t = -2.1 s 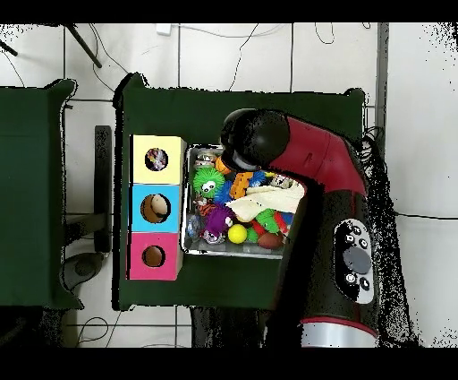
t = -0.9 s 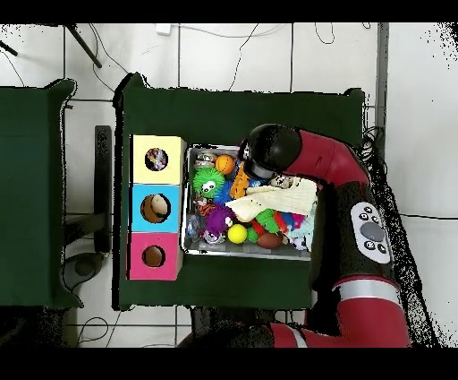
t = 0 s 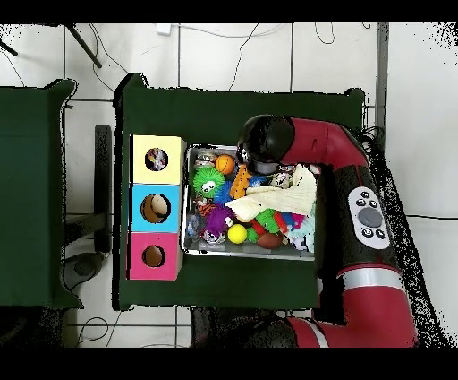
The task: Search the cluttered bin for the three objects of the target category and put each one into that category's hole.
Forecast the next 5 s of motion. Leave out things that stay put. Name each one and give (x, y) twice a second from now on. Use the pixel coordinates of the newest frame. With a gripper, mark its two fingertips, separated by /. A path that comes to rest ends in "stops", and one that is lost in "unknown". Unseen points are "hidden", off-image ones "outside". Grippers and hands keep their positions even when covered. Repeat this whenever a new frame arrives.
gripper: (250, 158)/(264, 157) (262, 147)/(276, 146) (277, 144)/(292, 143) (280, 150)/(294, 150) (278, 151)/(292, 150) (275, 153)/(288, 153) (275, 152)/(288, 152) (276, 151)/(289, 151) (288, 150)/(302, 150) (291, 149)/(304, 149) (284, 157)/(298, 156)

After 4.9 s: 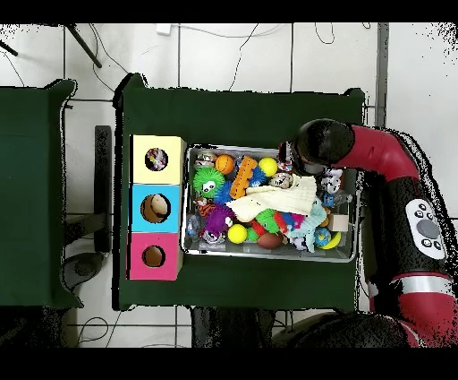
gripper: (285, 156)/(299, 155) (281, 161)/(294, 160) (276, 165)/(289, 165) (277, 164)/(290, 164) (282, 164)/(295, 164) (285, 165)/(298, 165) (283, 164)/(296, 165) (277, 160)/(290, 160) stops

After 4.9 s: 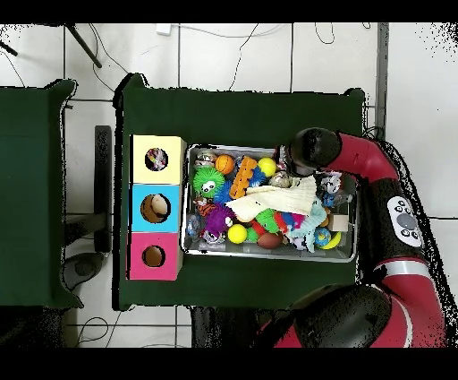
colourful crumpled wrapper: (286, 165) (285, 166) (285, 166) (284, 165) (278, 162) (262, 152) (235, 146) (213, 155) hidden hidden (182, 169)
gripper: (279, 158)/(289, 158) (282, 160)/(282, 160) (283, 159)/(283, 159) (289, 152)/(289, 152) (284, 144)/(284, 144) (268, 127)/(268, 127) (239, 116)/(239, 116) (207, 126)/(207, 126) (198, 131)/(198, 131) (189, 141)/(189, 141) (176, 148)/(176, 148)

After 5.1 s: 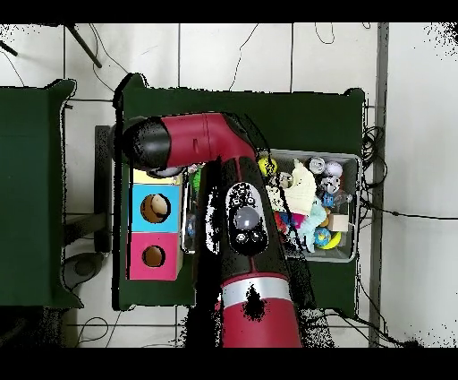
colourful crumpled wrapper: (182, 169) (177, 168) (170, 167) (169, 169) (169, 171) (167, 172) (157, 173) (149, 173) (150, 170) hidden hidden
gripper: (174, 148)/(174, 148) (169, 142)/(169, 142) (165, 142)/(165, 142) (166, 145)/(166, 145) (170, 147)/(170, 147) (172, 148)/(172, 148) (161, 151)/(161, 151) (155, 154)/(155, 154) (159, 156)/(159, 156) (162, 157)/(162, 157) (164, 153)/(164, 153)

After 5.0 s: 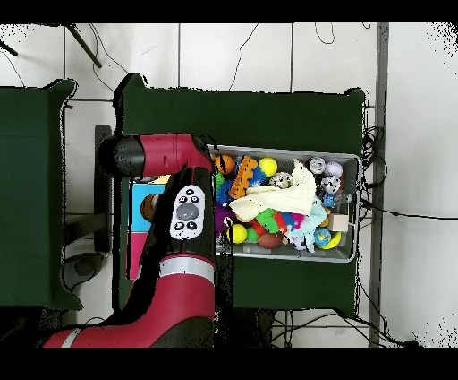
gripper: (164, 153)/(164, 153) (161, 153)/(167, 154) (160, 153)/(168, 155) (160, 153)/(168, 155) (160, 154)/(168, 155) (157, 157)/(167, 158) (154, 156)/(165, 158) (153, 156)/(165, 158) (151, 157)/(164, 159) (149, 158)/(163, 161) (144, 145)/(159, 148)

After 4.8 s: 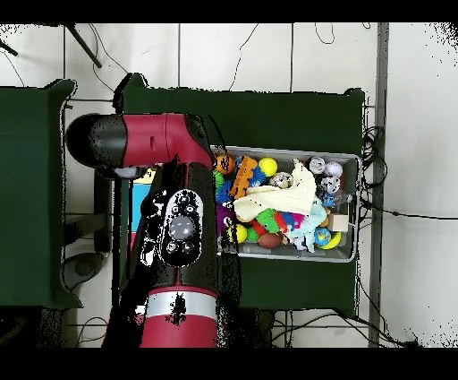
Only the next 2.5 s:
gripper: (147, 153)/(162, 156) (144, 139)/(160, 142) (169, 124)/(186, 129) (206, 113)/(223, 120) (235, 116)/(236, 116) (235, 117)/(235, 117)

